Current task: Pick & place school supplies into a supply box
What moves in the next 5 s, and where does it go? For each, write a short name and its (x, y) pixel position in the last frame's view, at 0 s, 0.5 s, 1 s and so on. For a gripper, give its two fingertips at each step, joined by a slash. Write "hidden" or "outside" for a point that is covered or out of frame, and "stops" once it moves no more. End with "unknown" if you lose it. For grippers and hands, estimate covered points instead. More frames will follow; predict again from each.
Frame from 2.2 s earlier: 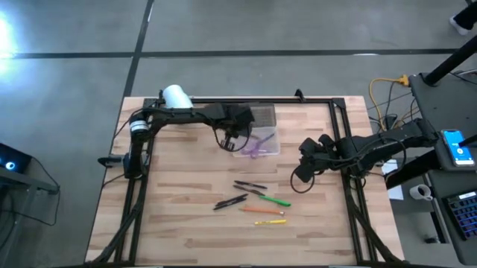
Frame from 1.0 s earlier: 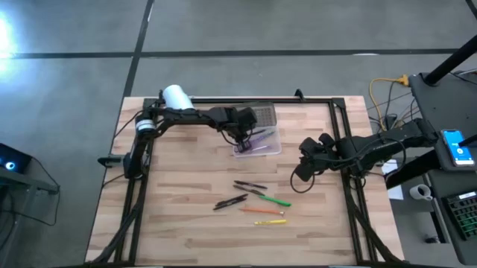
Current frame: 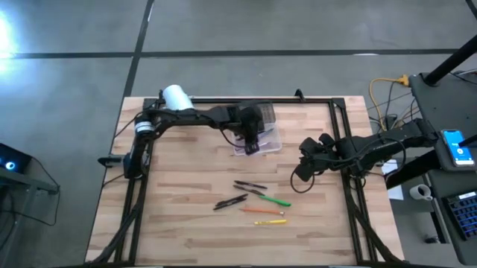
robot's left gripper: (256, 135)/(258, 140) (262, 138)/(263, 142) (259, 143)/(261, 148) (268, 141)/(270, 145) (261, 140)/(262, 145) (254, 162)/(253, 167) (253, 177)/(252, 183) (251, 181)/(251, 186) (255, 180)/(255, 185) (249, 183)/(249, 188) (252, 185)/(252, 190)
robot's right gripper: (300, 158)/(304, 153) (300, 158)/(304, 153) (300, 158)/(305, 153) (301, 158)/(306, 153) (301, 158)/(306, 153) (302, 161)/(306, 155) (305, 166)/(308, 160) stops

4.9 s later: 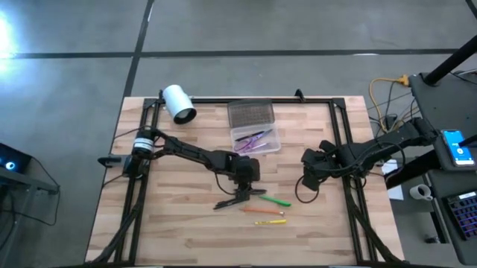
black pen: (250, 191) (250, 191) (250, 191) (250, 190) (250, 188) (251, 180) (252, 157) (253, 136) (256, 138) (258, 141) (257, 141)
robot's left gripper: (252, 184)/(252, 189) (251, 188)/(251, 193) (251, 187)/(252, 192) (248, 185)/(248, 191) (246, 181)/(247, 185) (247, 179)/(247, 179) (258, 147)/(259, 147) (251, 139)/(251, 139) (256, 139)/(257, 140) (259, 134)/(262, 137) (245, 140)/(248, 145)
robot's right gripper: (307, 168)/(309, 162) (307, 168)/(309, 162) (307, 168)/(310, 162) (308, 168)/(310, 162) (308, 168)/(311, 162) (308, 168)/(311, 162) (307, 159)/(311, 154) (308, 152)/(312, 148) stops

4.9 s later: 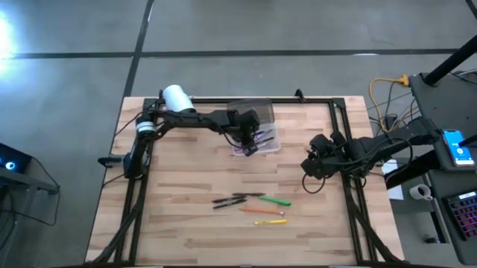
black pen: (259, 143) (250, 135) stops
black pen: (229, 199) (229, 199) (229, 199) (229, 199) (229, 199) (229, 199) (229, 199) (229, 199) (229, 198) (230, 192) (240, 171)
robot's left gripper: (248, 138)/(251, 143) (249, 141)/(252, 145) (259, 131)/(262, 135) (248, 133)/(251, 138) (245, 140)/(247, 145) (229, 173)/(228, 178) (221, 194)/(221, 199) (227, 195)/(228, 201) (228, 194)/(229, 199) (227, 196)/(227, 196) (235, 172)/(235, 173)

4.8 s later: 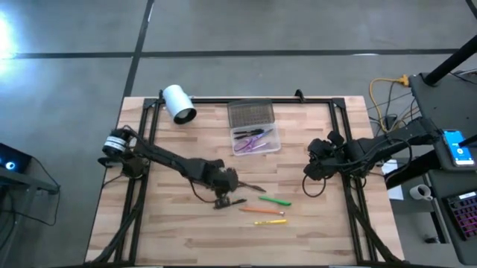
black pen: (230, 187) (255, 147) (261, 138) stops
robot's left gripper: (228, 187)/(228, 187) (250, 147)/(250, 147) (265, 140)/(265, 141) (256, 140)/(257, 140) (257, 143)/(257, 143) (259, 139)/(260, 140) (260, 136)/(263, 139) (257, 140)/(259, 143) (251, 149)/(252, 153) (246, 177)/(245, 181) (249, 179)/(249, 183)

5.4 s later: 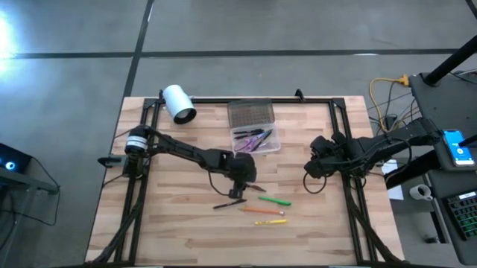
dark gray pen: (250, 185) (250, 185) (250, 185) (253, 174) (255, 163) (257, 154) (258, 147) (258, 151) stops
robot's left gripper: (251, 179)/(250, 186) (252, 182)/(250, 189) (246, 184)/(246, 186) (249, 175)/(249, 176) (264, 154)/(264, 154) (257, 143)/(257, 143) (257, 147)/(257, 149) (257, 149)/(257, 153) (236, 159)/(237, 163) (209, 163)/(210, 167) (205, 163)/(206, 168)
robot's right gripper: (312, 153)/(316, 149) (312, 153)/(316, 149) (312, 153)/(316, 149) (312, 153)/(316, 149) (312, 153)/(317, 149) (312, 153)/(317, 148) (312, 153)/(316, 148) (312, 153)/(316, 148) (295, 177)/(296, 172) (279, 197)/(281, 191) (276, 204)/(278, 194)

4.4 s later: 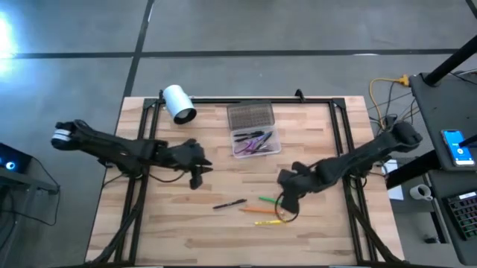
green pen: (275, 200) (275, 200) (275, 200) (275, 201) (274, 198) (274, 190) (270, 173) (258, 148) (251, 141) hidden hidden
robot's right gripper: (281, 194)/(283, 188) (275, 203)/(278, 194) (275, 208)/(276, 197) (274, 207)/(275, 197) (276, 200)/(277, 195) (275, 195)/(276, 194) (268, 185)/(268, 184) (260, 148)/(260, 148) (256, 134)/(256, 134) (251, 138)/(250, 133) (250, 142)/(250, 134)

